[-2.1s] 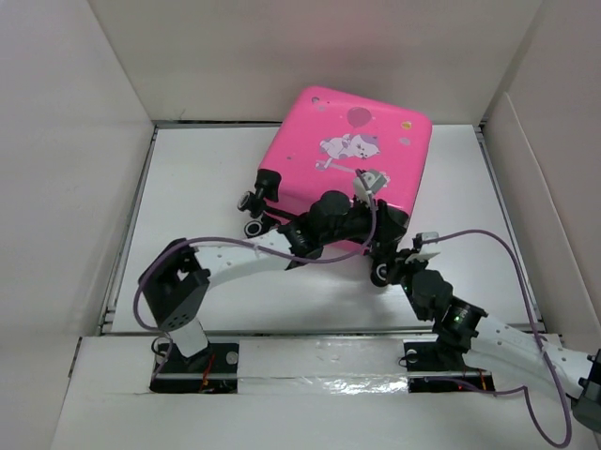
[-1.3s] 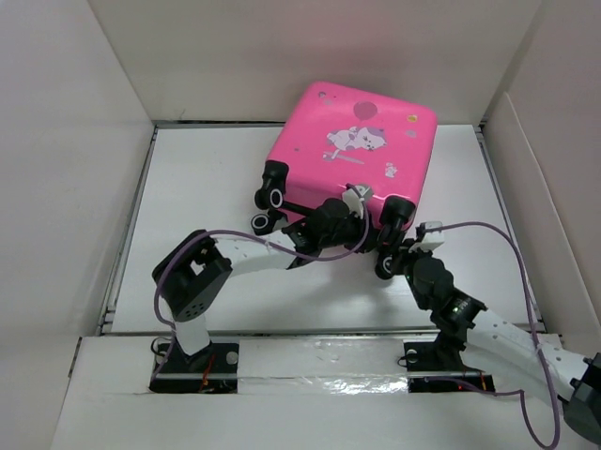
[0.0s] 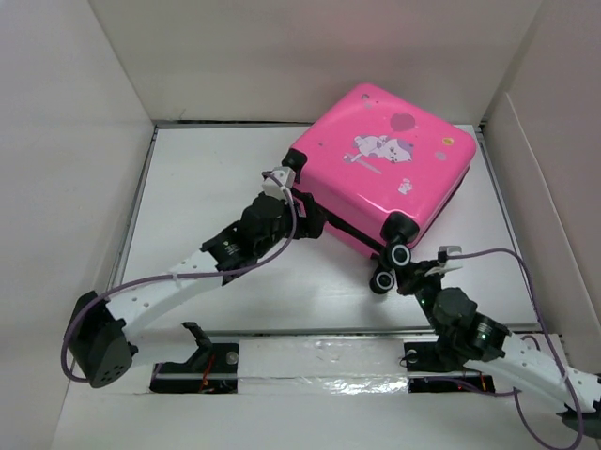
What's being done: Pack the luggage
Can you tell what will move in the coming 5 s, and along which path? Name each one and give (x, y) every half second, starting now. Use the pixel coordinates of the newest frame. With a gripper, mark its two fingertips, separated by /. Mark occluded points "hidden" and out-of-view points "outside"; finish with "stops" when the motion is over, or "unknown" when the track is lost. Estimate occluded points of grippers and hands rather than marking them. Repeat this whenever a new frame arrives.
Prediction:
pink suitcase: (380, 172) (383, 177) (383, 177) (383, 177) (379, 177) (377, 177) (377, 177) (377, 176) (367, 173) (347, 171) (336, 172)
robot's left gripper: (298, 213)/(323, 215) (264, 176)/(297, 185) (282, 185)/(300, 196) (282, 192)/(302, 198) (311, 247)/(311, 247) (269, 200)/(298, 197) (257, 162)/(290, 162) (262, 172)/(290, 181) (274, 186)/(289, 190) (278, 223)/(291, 225) (288, 233)/(300, 232)
robot's right gripper: (391, 258)/(391, 258) (400, 266)/(400, 266) (400, 267)/(400, 267) (401, 265)/(401, 265) (401, 247)/(402, 247) (415, 227)/(451, 230) (470, 157)/(507, 170) (457, 167)/(479, 179) (435, 145)/(457, 153) (391, 132)/(417, 131) (343, 140)/(363, 126)

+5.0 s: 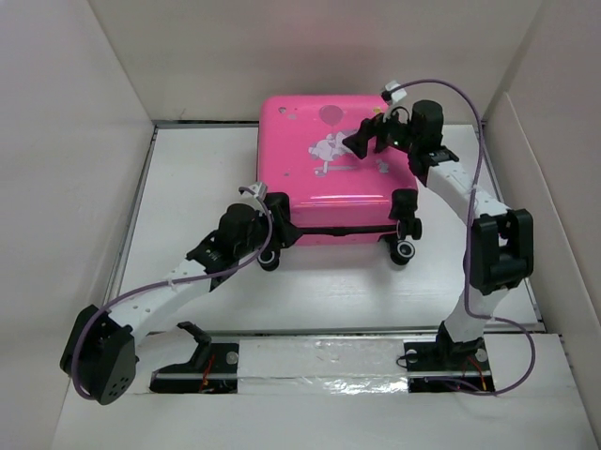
pink suitcase: (336, 172) (336, 174) (334, 178) (332, 180) (331, 180) (329, 182) (331, 181) (345, 183) (336, 180) (332, 177) (332, 176)
robot's left gripper: (288, 233)/(300, 232) (287, 231)/(297, 229) (285, 234)/(295, 231) (282, 232)/(292, 229) (280, 234)/(291, 231) (281, 235)/(292, 233) (280, 228)/(290, 225) (303, 239)/(310, 236) (285, 227)/(294, 224) (273, 216)/(281, 211) (275, 214)/(282, 210)
robot's right gripper: (343, 141)/(363, 126) (398, 200)/(398, 200) (407, 237)/(407, 237) (391, 252)/(404, 248) (389, 246)/(402, 242) (394, 239)/(397, 239) (379, 255)/(383, 255) (306, 251)/(306, 251) (353, 267)/(353, 267) (372, 259)/(390, 255) (381, 244)/(400, 240)

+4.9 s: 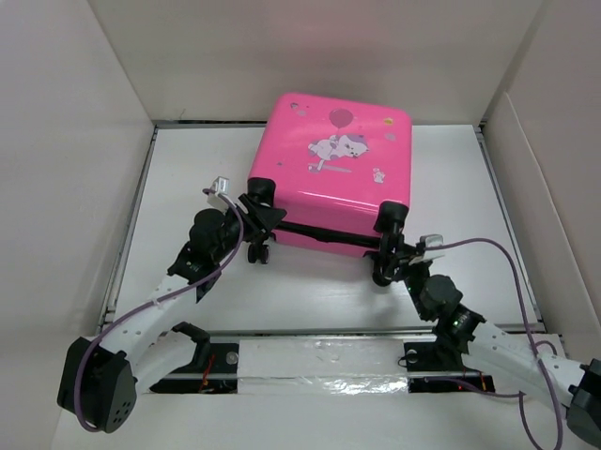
robot's left gripper: (273, 214)/(281, 209) (279, 214)/(286, 210) (278, 213)/(285, 209) (295, 216)/(302, 212) (276, 213)/(284, 210) (260, 207)/(266, 202) (265, 206)/(270, 201) (265, 206)/(271, 202) (271, 214)/(276, 211) (295, 230)/(300, 227) (291, 231)/(297, 228)
robot's right gripper: (383, 245)/(401, 242) (385, 243)/(389, 242) (378, 246)/(382, 245) (353, 254)/(353, 254) (359, 258)/(379, 252) (373, 258)/(391, 254) (362, 254)/(378, 247) (361, 245)/(376, 239) (378, 234)/(391, 231) (384, 230)/(399, 228) (407, 220)/(407, 220)

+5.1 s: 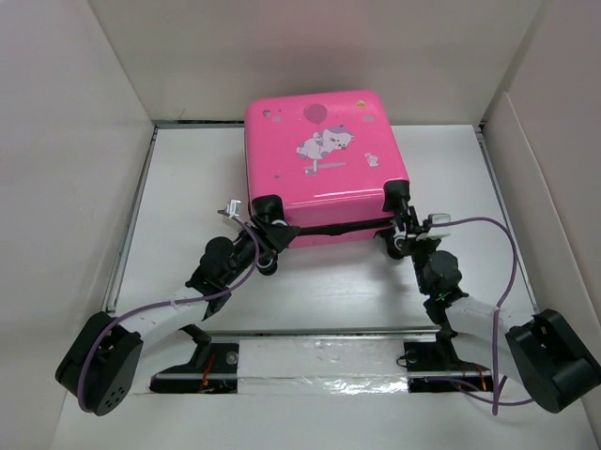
pink suitcase: (325, 170) (325, 170) (324, 169) (322, 168) (321, 168) (322, 168) (323, 169) (321, 171) (316, 173) (313, 171) (312, 170)
robot's left gripper: (291, 231)/(297, 228) (292, 231)/(298, 228) (292, 231)/(298, 228) (291, 231)/(297, 228) (291, 231)/(297, 228) (289, 228)/(295, 225) (313, 236)/(319, 233) (301, 233)/(308, 230) (286, 234)/(294, 231) stops
robot's right gripper: (406, 220)/(406, 220) (394, 228)/(408, 226) (385, 228)/(400, 224) (392, 221)/(395, 220) (389, 219)/(392, 218) (380, 219)/(383, 218) (313, 257)/(313, 257) (371, 244)/(371, 244) (387, 222)/(406, 220) (377, 224)/(389, 220) (376, 226)/(389, 222)

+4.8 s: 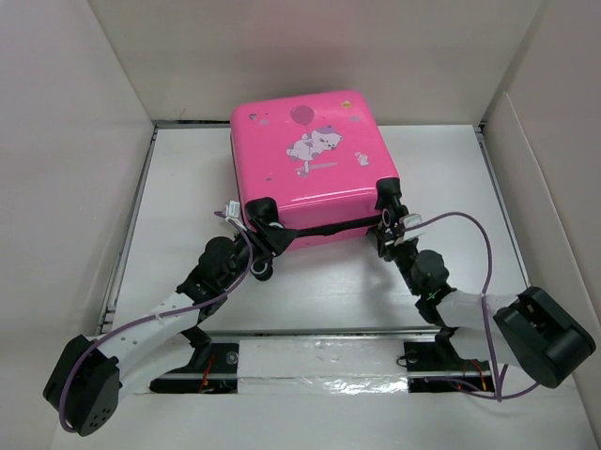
pink suitcase: (313, 171) (310, 169) (309, 169) (312, 170) (312, 170) (310, 173) (310, 173) (310, 173) (310, 173) (321, 168) (338, 165)
robot's left gripper: (287, 233)/(294, 230) (287, 233)/(294, 230) (287, 234)/(294, 231) (293, 235)/(300, 232) (294, 235)/(301, 232) (274, 238)/(290, 235) (259, 231)/(280, 227) (263, 230)/(276, 227) (263, 229)/(275, 227) (294, 223)/(306, 221) (292, 210)/(302, 206)
robot's right gripper: (375, 227)/(388, 223) (377, 221)/(387, 218) (375, 221)/(378, 220) (317, 244)/(319, 243) (284, 274)/(284, 274) (316, 241)/(330, 232) (311, 247)/(326, 236) (300, 247)/(311, 235) (305, 238)/(307, 236) (310, 239)/(312, 237) (274, 234)/(276, 233)

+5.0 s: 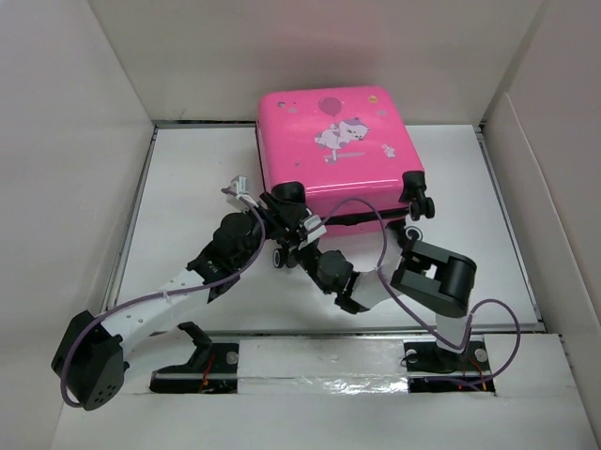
pink suitcase: (338, 165) (331, 179) (331, 179) (331, 179) (332, 178) stops
robot's left gripper: (295, 210)/(304, 206) (285, 231)/(292, 228) (284, 234)/(294, 231) (283, 234)/(293, 232) (275, 235)/(285, 233) (270, 258)/(276, 258) (273, 251)/(284, 251) (279, 245)/(284, 245) (277, 244)/(277, 244) (257, 228)/(257, 228) (233, 214)/(243, 207)
robot's right gripper: (276, 234)/(278, 233) (291, 292)/(308, 273) (287, 247)/(314, 223) (274, 248)/(295, 226) (281, 243)/(297, 227) (284, 241)/(299, 225) (284, 241)/(299, 225) (285, 239)/(301, 222) (287, 239)/(302, 223) (291, 248)/(305, 230) (287, 246)/(300, 228)

